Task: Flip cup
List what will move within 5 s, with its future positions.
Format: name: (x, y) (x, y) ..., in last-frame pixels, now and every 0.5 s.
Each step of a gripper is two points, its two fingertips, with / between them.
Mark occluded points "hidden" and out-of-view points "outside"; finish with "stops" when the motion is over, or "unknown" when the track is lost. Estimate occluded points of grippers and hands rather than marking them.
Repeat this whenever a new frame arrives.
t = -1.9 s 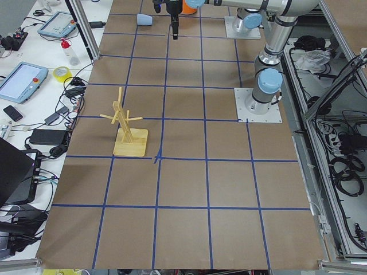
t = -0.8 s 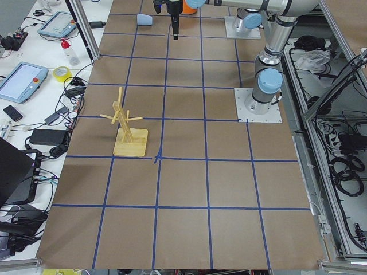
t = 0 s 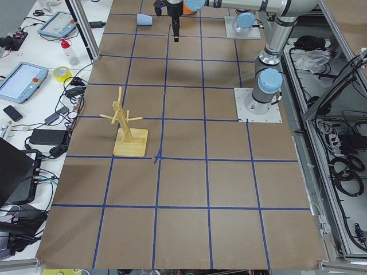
robot's right gripper: outside (147, 1)/outside (145, 11)/(146, 4) (145, 17)/(146, 10) (143, 20)/(143, 13) (143, 22)/(143, 15) (142, 24)/(143, 17) (141, 25)/(143, 19) (141, 25)/(143, 21) stops

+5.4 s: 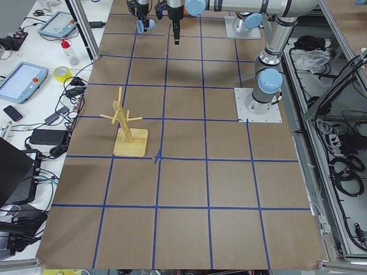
light blue cup: (146, 25) (150, 29) (153, 32) (156, 35) (157, 38) (156, 41) (157, 44) (158, 48) (160, 52) (161, 54) (162, 57)
robot's right gripper: (144, 31)/(143, 29) (153, 36)/(151, 35) (160, 39)/(157, 38) (160, 40)/(157, 38) (161, 42)/(158, 41) (159, 45)/(155, 44) (161, 50)/(157, 49) (162, 54)/(158, 53) (163, 57)/(159, 56) (165, 60)/(161, 59) (165, 62)/(162, 60)

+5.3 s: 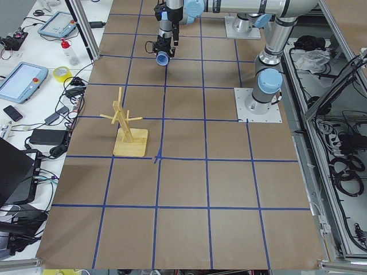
robot's right gripper: (165, 62)/(162, 61) (166, 63)/(162, 62) (167, 65)/(161, 63) (167, 65)/(159, 63) (165, 59)/(156, 56) (165, 43)/(157, 41) (167, 26)/(160, 22) (166, 11)/(160, 5) outside outside outside

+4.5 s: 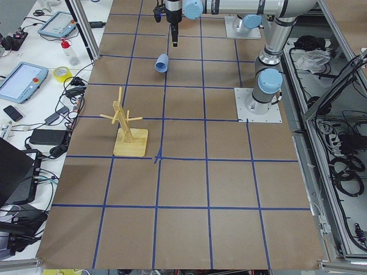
robot's left gripper: (175, 47)/(175, 37) (175, 48)/(175, 38) (169, 52)/(172, 41) (161, 53)/(164, 41) (157, 63)/(162, 51) (156, 67)/(160, 54) (158, 69)/(161, 55) (161, 67)/(162, 53) (165, 66)/(164, 53) (165, 60)/(165, 51) (164, 55)/(164, 54)

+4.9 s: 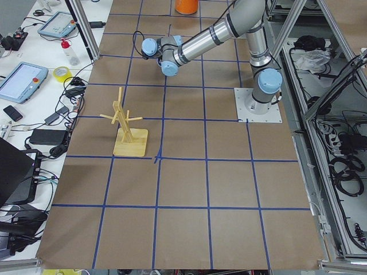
light blue cup: (162, 61) (158, 57) (152, 61) (144, 69) (142, 77) (142, 84) (143, 87) (142, 89) (140, 90) stops
robot's left gripper: (165, 55)/(165, 54) (160, 51)/(160, 50) (155, 55)/(155, 54) (147, 64)/(147, 64) (144, 75)/(145, 74) (145, 80)/(146, 79) (147, 81)/(147, 80) (145, 84)/(146, 83) (144, 86)/(144, 85) (140, 86)/(143, 81) (137, 74)/(142, 65)

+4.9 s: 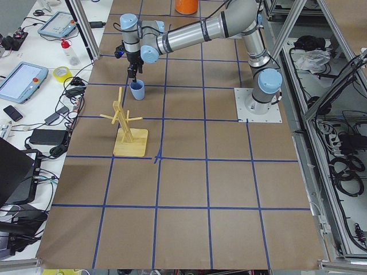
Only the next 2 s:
robot's left gripper: (136, 79)/(141, 71) (145, 56)/(150, 47) (166, 30)/(167, 19) (166, 28)/(166, 17) (167, 31)/(168, 20)

